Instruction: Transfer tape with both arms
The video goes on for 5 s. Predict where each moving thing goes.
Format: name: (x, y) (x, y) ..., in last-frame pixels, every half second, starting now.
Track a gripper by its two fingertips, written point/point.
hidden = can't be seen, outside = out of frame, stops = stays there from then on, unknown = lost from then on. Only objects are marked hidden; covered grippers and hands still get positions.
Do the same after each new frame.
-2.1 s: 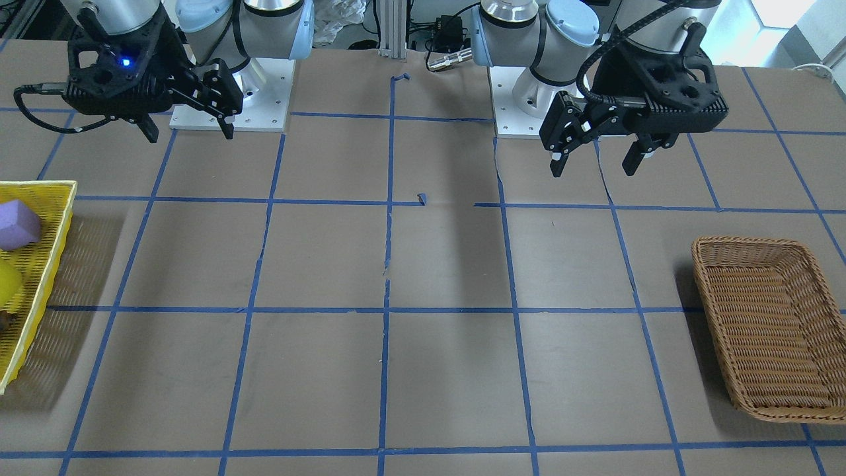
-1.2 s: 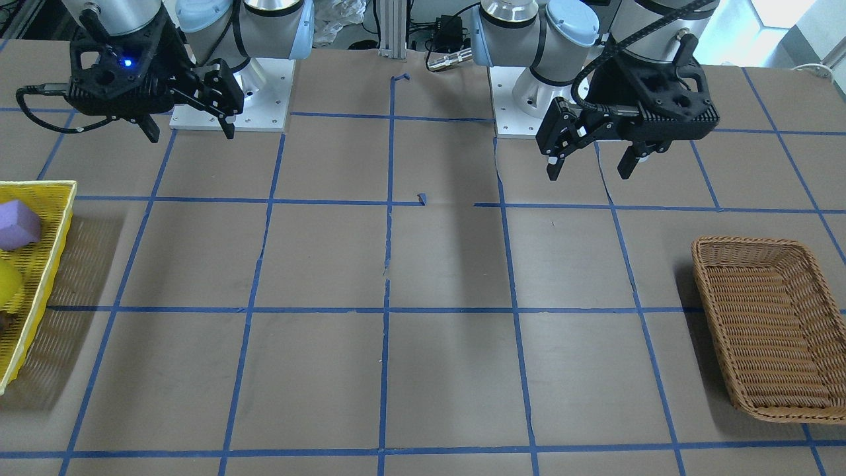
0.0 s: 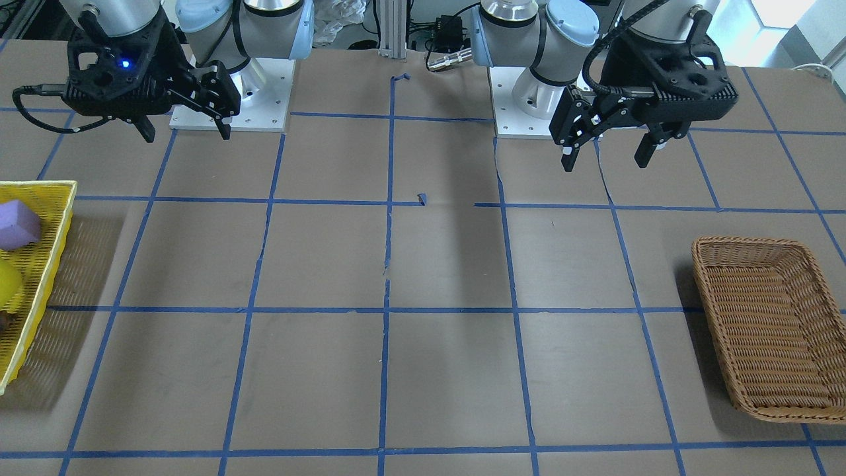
robot's left gripper: (635, 163)/(568, 167) (635, 162)/(569, 165) (634, 158)/(567, 161) (630, 161)/(564, 163) (629, 161)/(562, 163) (613, 161)/(548, 159) (618, 158)/(552, 157) stops
robot's right gripper: (224, 134)/(154, 136) (223, 134)/(154, 136) (223, 134)/(154, 137) (223, 134)/(154, 136) (223, 134)/(154, 137) (223, 134)/(153, 137) (215, 135)/(145, 135) (207, 135)/(135, 134) (220, 134)/(150, 136) (222, 135)/(152, 137) (177, 155)/(106, 152)

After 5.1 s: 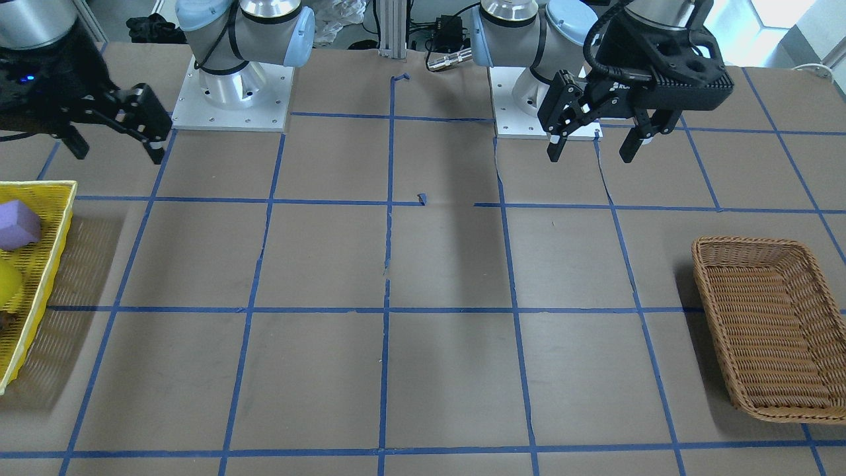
yellow tape roll: (3, 284) (3, 284) (3, 284) (3, 284) (3, 284) (3, 284) hidden hidden hidden (159, 308) (239, 290)
robot's right gripper: (150, 160)/(80, 154) (24, 206)/outside outside outside outside outside outside outside (79, 306)/(69, 301) (254, 328)/(245, 321) (354, 292)/(346, 285)

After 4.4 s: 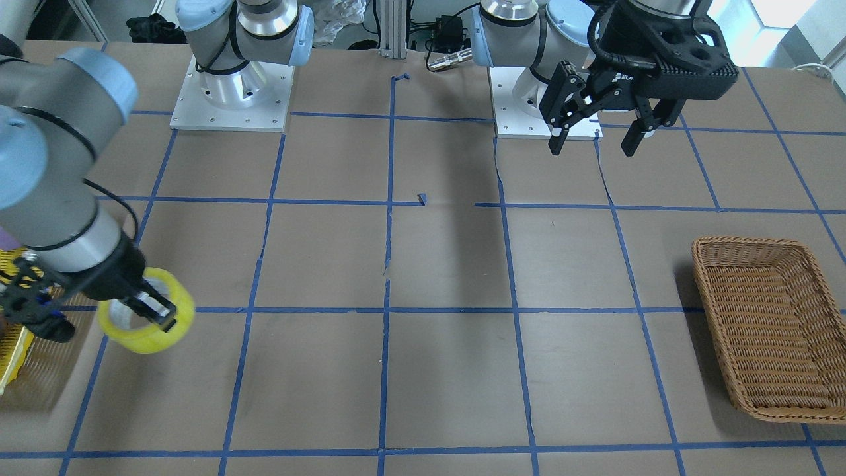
yellow tape roll: (147, 311) (226, 292) (305, 274) (384, 256) (392, 257) (394, 258) stops
robot's left gripper: (622, 152)/(556, 151) (621, 152)/(555, 151) (620, 152)/(554, 151) (620, 152)/(554, 151) (620, 152)/(554, 151) (615, 158)/(550, 157) (548, 191)/(489, 186) (492, 218)/(440, 211) (472, 245)/(423, 239) (449, 261)/(403, 255) (442, 260)/(401, 255)
robot's right gripper: (230, 329)/(222, 322) (344, 298)/(336, 290) (395, 270)/(388, 263) (406, 262)/(399, 255) (415, 265)/(394, 247) (363, 268)/(319, 240) (273, 224)/(214, 209) (234, 188)/(170, 177) (246, 173)/(184, 166) (255, 168)/(192, 165) (253, 167)/(190, 165)

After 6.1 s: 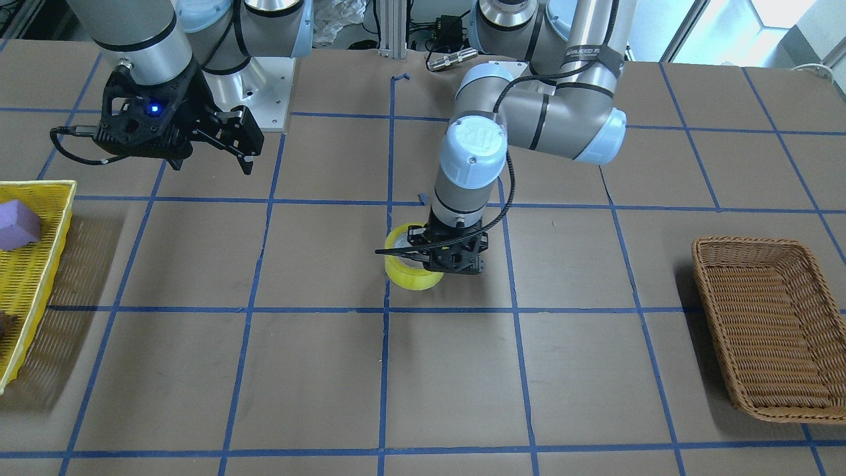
yellow tape roll: (414, 258) (529, 260) (644, 262) (758, 264) (762, 285) (761, 307) (759, 307) (755, 310) (752, 314) stops
robot's left gripper: (456, 262)/(445, 261) (598, 272)/(585, 270) (745, 265)/(733, 261) (792, 281)/(780, 278) (789, 311)/(778, 308) (787, 318)/(775, 315) (784, 318)/(772, 314) (781, 318)/(770, 315) (807, 327)/(767, 316) (827, 326)/(769, 311) (755, 305)/(693, 294)

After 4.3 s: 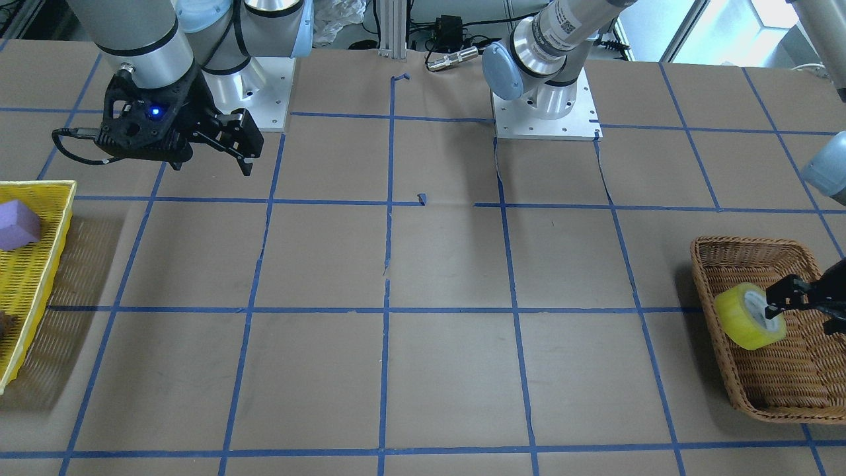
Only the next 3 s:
robot's left gripper: (822, 328)/(768, 314) (807, 314)/(746, 300) (685, 282)/(623, 277) (600, 255)/(539, 253) (574, 243)/(514, 239) stops

